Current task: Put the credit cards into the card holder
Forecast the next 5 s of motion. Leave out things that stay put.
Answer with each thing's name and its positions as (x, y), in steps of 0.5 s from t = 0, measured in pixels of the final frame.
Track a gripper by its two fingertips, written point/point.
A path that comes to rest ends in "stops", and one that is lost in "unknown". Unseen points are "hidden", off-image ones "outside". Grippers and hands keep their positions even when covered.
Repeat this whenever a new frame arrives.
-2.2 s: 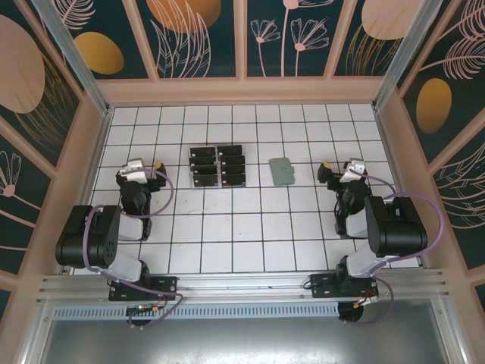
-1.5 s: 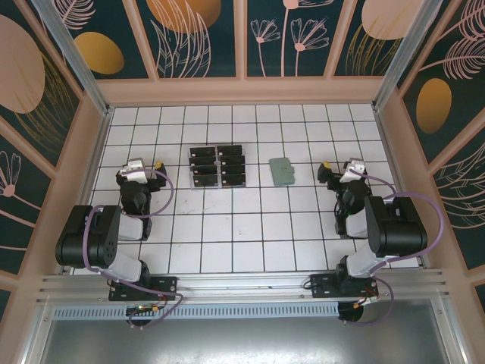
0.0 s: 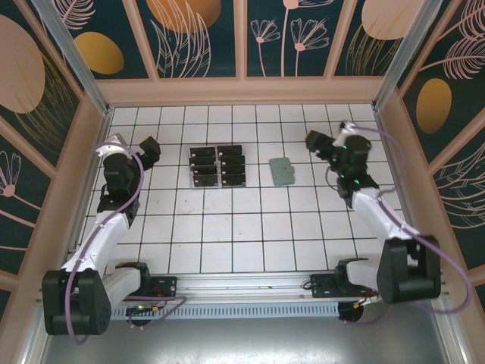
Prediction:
green card holder wallet: (282, 171) (282, 172) (283, 173) (283, 173) (283, 174) (283, 174) (283, 174) (283, 173) (279, 171) (276, 168) (255, 177)
robot's left gripper: (126, 151)/(148, 139) (153, 158)/(172, 145) (162, 159)/(181, 146) (164, 160)/(183, 147) (166, 161)/(185, 148) (166, 161)/(185, 149) (166, 162)/(186, 149) (166, 162)/(186, 149) (167, 162)/(186, 149) (168, 161)/(187, 149) (190, 163)/(208, 152)
robot's right gripper: (312, 133)/(327, 138) (286, 155)/(297, 157) (281, 162)/(292, 163) (282, 164)/(294, 164) (282, 165)/(293, 165) (284, 169)/(294, 169) (283, 170)/(294, 170) (281, 171)/(292, 170) (289, 170)/(293, 170) (291, 168)/(291, 168) (257, 176)/(257, 176)

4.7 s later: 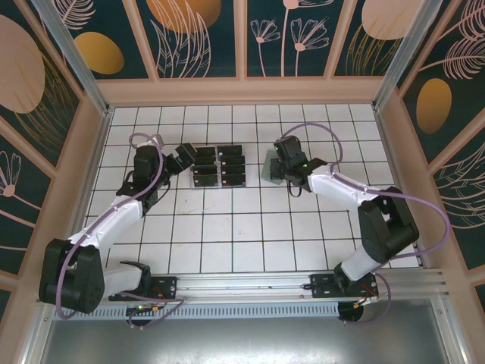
green card holder wallet: (274, 167) (242, 184) (237, 184) (235, 183) (236, 187) (242, 198) (239, 205) (242, 208) (247, 209) stops
robot's left gripper: (172, 160)/(191, 148) (199, 163)/(216, 153) (208, 172)/(223, 163) (219, 176)/(229, 170) (226, 179)/(226, 179) (223, 185)/(228, 183) (214, 195)/(226, 190) (214, 195)/(225, 191) (214, 198)/(226, 194) (218, 199)/(230, 196) (223, 201)/(235, 197)
robot's right gripper: (280, 166)/(280, 166) (248, 182)/(248, 182) (242, 183)/(242, 183) (239, 179)/(239, 179) (250, 182)/(250, 182) (255, 188)/(255, 188) (249, 192)/(249, 192) (254, 196)/(254, 196) (276, 208)/(276, 208) stops

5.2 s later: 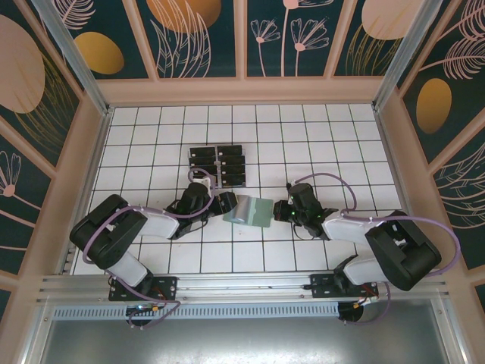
robot's left gripper: (224, 201)/(236, 198) (228, 202)/(239, 199) (236, 196)/(243, 193) (226, 198)/(237, 195) (225, 203)/(236, 200) (232, 203)/(242, 201) (233, 200)/(241, 199) (236, 200)/(238, 199) (238, 199)/(239, 199) (246, 198)/(247, 198) (235, 202)/(235, 202)

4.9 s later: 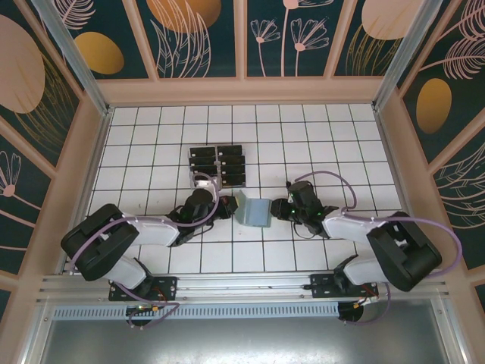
green card holder wallet: (252, 210) (248, 216) stops
robot's left gripper: (237, 200)/(237, 200) (228, 208)/(228, 208) (226, 210)/(226, 210) (225, 211)/(225, 211) stops
robot's right gripper: (273, 206)/(278, 207) (259, 199)/(267, 200) (257, 210)/(266, 211) (256, 214)/(264, 215) (250, 213)/(258, 215) (248, 208)/(255, 210) (254, 211)/(262, 213) (252, 212)/(261, 214) (255, 208)/(264, 209) (255, 213)/(265, 214) (245, 214)/(253, 215)

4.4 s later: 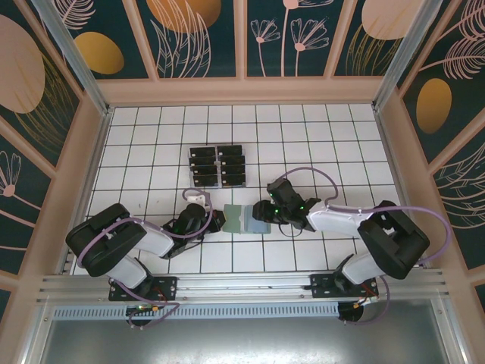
green card holder wallet: (246, 218) (246, 218) (245, 218) (241, 219) (235, 219) (228, 219) (227, 219) (229, 218) (237, 220) stops
robot's left gripper: (224, 215)/(224, 214) (224, 214)/(224, 214) (223, 214)/(224, 214) (207, 210)/(221, 206) (198, 211)/(212, 205) (177, 208)/(190, 199) (175, 216)/(191, 206) (189, 211)/(207, 204) (198, 199)/(218, 195) (175, 145)/(199, 136) (168, 141)/(187, 130)
robot's right gripper: (255, 212)/(265, 214) (247, 214)/(255, 215) (236, 212)/(244, 213) (232, 211)/(240, 212) (219, 211)/(228, 212) (196, 217)/(205, 216) (208, 205)/(217, 205) (232, 213)/(238, 212) (244, 216)/(250, 216) (242, 181)/(256, 182) (245, 185)/(260, 185)

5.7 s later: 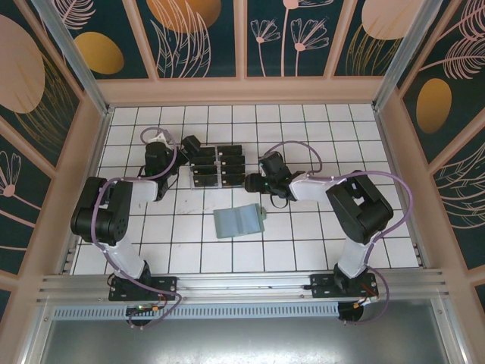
clear rack with black cards: (217, 166) (223, 165) (239, 159) (250, 160) (261, 161) (265, 162) stops
robot's left gripper: (182, 151)/(197, 139) (194, 151)/(208, 140) (211, 146)/(225, 136) (235, 138)/(250, 130) (235, 136)/(252, 129) (207, 140)/(227, 133) (195, 193)/(218, 190) (199, 206)/(223, 205) (198, 208)/(223, 210) (200, 204)/(225, 207) (199, 187)/(224, 189)
robot's right gripper: (249, 183)/(263, 183) (254, 180)/(267, 181) (270, 173)/(283, 176) (288, 177)/(301, 181) (286, 171)/(299, 175) (259, 206)/(272, 207) (258, 211)/(271, 213) (258, 211)/(269, 213) (266, 213)/(268, 214) (271, 214)/(271, 214) (267, 196)/(276, 200)

